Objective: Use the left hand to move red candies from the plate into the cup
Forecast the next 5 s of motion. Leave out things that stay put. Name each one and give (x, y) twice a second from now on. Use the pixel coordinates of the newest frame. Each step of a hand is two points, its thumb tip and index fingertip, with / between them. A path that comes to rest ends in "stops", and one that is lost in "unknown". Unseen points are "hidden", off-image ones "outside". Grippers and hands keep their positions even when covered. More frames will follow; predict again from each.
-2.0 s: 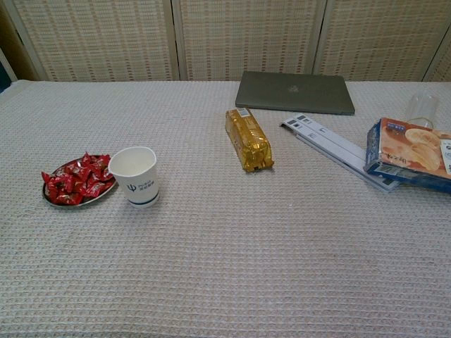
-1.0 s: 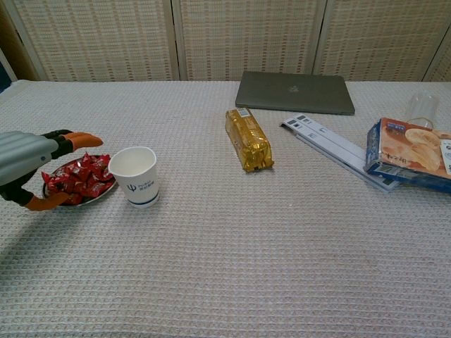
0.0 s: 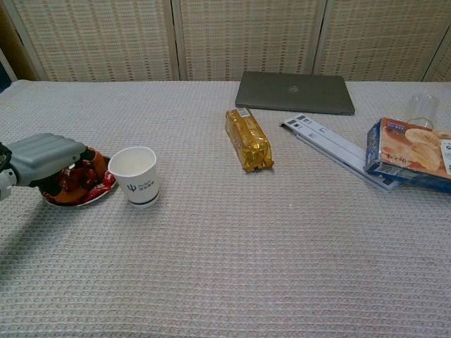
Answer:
red wrapped candy: (86, 176) (84, 166) (93, 153) (112, 135) (127, 140) hidden hidden hidden hidden hidden hidden
red wrapped candy: (47, 189) (43, 197) (37, 206) (37, 206) (37, 206) (37, 206) (37, 206) (37, 206) (40, 208) (35, 211) (35, 199)
red wrapped candy: (94, 182) (94, 189) (93, 191) (93, 191) (93, 192) (93, 192) (93, 192) (93, 192) (93, 192) (94, 191) (92, 196)
left robot hand: (87, 190)/(103, 180) (91, 175)/(94, 173) (99, 160)/(102, 159) (117, 142)/(121, 142) (132, 146)/(139, 146) (139, 163)/(164, 138) (87, 169)/(116, 127) (16, 215)/(43, 182) (37, 225)/(61, 194) (43, 219)/(53, 204) (49, 201)/(49, 197)

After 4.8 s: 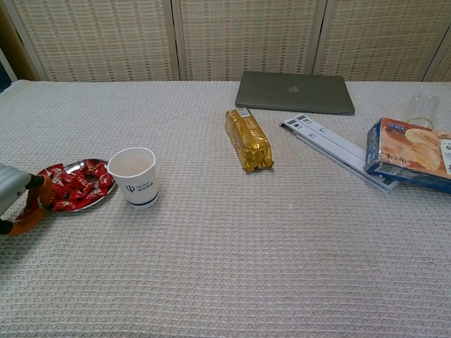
red wrapped candy: (30, 208) (44, 184) (118, 148) hidden hidden hidden hidden hidden hidden hidden hidden
red wrapped candy: (69, 180) (69, 180) (69, 180) (69, 180) (69, 180) (70, 182) (71, 185) (66, 173) (90, 146) (126, 136) hidden
red wrapped candy: (48, 198) (48, 198) (48, 198) (48, 198) (48, 198) (48, 198) (47, 199) (43, 214) stops
red wrapped candy: (92, 196) (92, 196) (92, 196) (92, 196) (92, 196) (92, 189) (92, 184) stops
left robot hand: (44, 211)/(45, 206) (56, 187)/(54, 184) (132, 149)/(134, 143) (141, 149)/(160, 119) (75, 184)/(103, 137) (64, 202)/(93, 161) (68, 200)/(87, 177) (69, 183)/(77, 174) (94, 156)/(101, 151) (130, 146)/(139, 141) (140, 160)/(161, 139)

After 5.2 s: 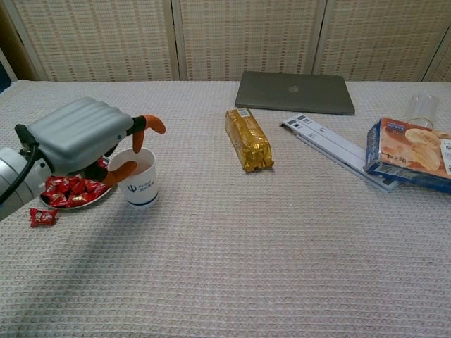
white paper cup: (135, 177) (135, 177) (134, 178) (139, 166) (144, 154) (145, 144) stops
round metal plate: (78, 183) (78, 183) (78, 183) (78, 183) (78, 183) (78, 183) (78, 183) (78, 183) (78, 183) (74, 187) (67, 194)
red wrapped candy: (44, 218) (44, 218) (44, 218) (44, 218) (44, 218) (44, 218) (44, 218) (44, 218) (44, 218) (44, 220) (38, 228)
red wrapped candy: (78, 187) (78, 187) (78, 187) (78, 187) (78, 187) (78, 187) (78, 187) (78, 187) (78, 187) (70, 193) (63, 198)
red wrapped candy: (91, 185) (91, 185) (91, 185) (91, 185) (91, 185) (91, 185) (91, 185) (91, 185) (91, 185) (85, 191) (78, 196)
red wrapped candy: (91, 175) (91, 175) (91, 175) (91, 175) (91, 175) (91, 175) (91, 175) (91, 175) (91, 175) (87, 179) (82, 185)
left robot hand: (136, 164)/(163, 133) (114, 186)/(154, 137) (125, 187)/(160, 146) (136, 167)/(156, 143) (141, 154)/(159, 132) (133, 152)/(160, 112) (93, 159)/(119, 116) (21, 205)/(38, 185) (31, 223)/(51, 199) (34, 225)/(45, 211) (28, 227)/(38, 216)

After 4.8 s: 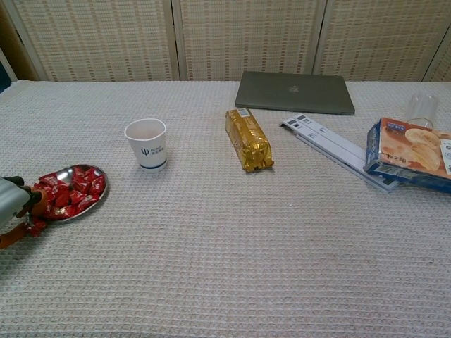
red wrapped candy: (36, 226) (41, 230) (42, 232) (41, 215) (72, 177) (139, 124) hidden hidden hidden hidden hidden
red wrapped candy: (62, 199) (66, 198) (67, 199) (67, 199) (67, 199) (67, 199) (67, 199) (67, 199) (68, 196) (69, 193) (68, 189)
left robot hand: (27, 226)/(37, 216) (29, 228)/(39, 216) (31, 229)/(32, 223) (31, 216)/(29, 211) (63, 180)/(60, 176) (133, 124)/(133, 119) (125, 134)/(140, 113) (77, 182)/(107, 146) (60, 208)/(90, 177) (67, 206)/(85, 186) (70, 199)/(79, 189)

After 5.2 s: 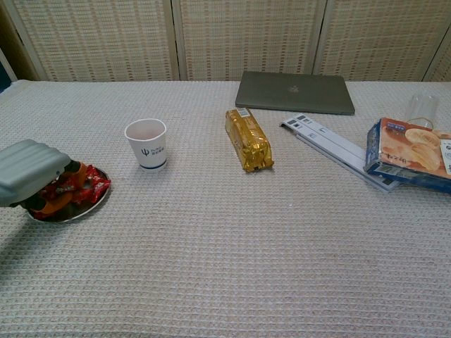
red wrapped candy: (67, 187) (74, 151) (126, 102) (154, 108) (147, 135) stops
red wrapped candy: (82, 193) (80, 189) (80, 189) (80, 189) (80, 189) (80, 189) (80, 189) (78, 192) (78, 192) (78, 189) (93, 170)
red wrapped candy: (78, 178) (75, 176) (75, 175) (75, 175) (75, 175) (75, 175) (75, 175) (72, 181) (70, 183) (66, 186) (81, 170)
left robot hand: (72, 195)/(78, 188) (81, 158)/(87, 155) (135, 109)/(138, 106) (163, 114)/(167, 111) (161, 125)/(177, 108) (136, 140)/(162, 101) (68, 197)/(99, 151) (72, 198)/(89, 186) (71, 198)/(88, 188) (74, 197)/(86, 185) (89, 178)/(100, 167)

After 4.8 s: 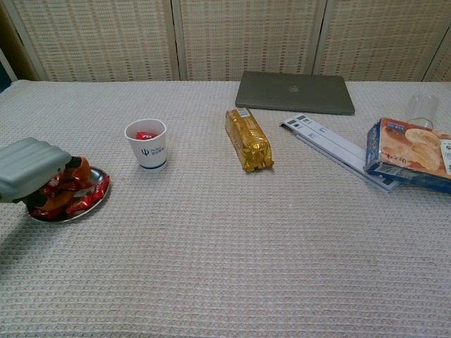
red wrapped candy: (76, 185) (118, 148) (155, 119) (159, 125) (155, 129) stops
red wrapped candy: (64, 184) (106, 148) (143, 120) (146, 125) (139, 127) (138, 131) stops
left robot hand: (73, 193)/(85, 182) (114, 155)/(124, 145) (150, 127)/(159, 116) (153, 132)/(163, 122) (145, 133)/(159, 118) (141, 134)/(163, 105) (114, 145)/(142, 104) (59, 171)/(89, 129) (46, 198)/(75, 177) (51, 199)/(63, 192) (57, 202)/(62, 196)

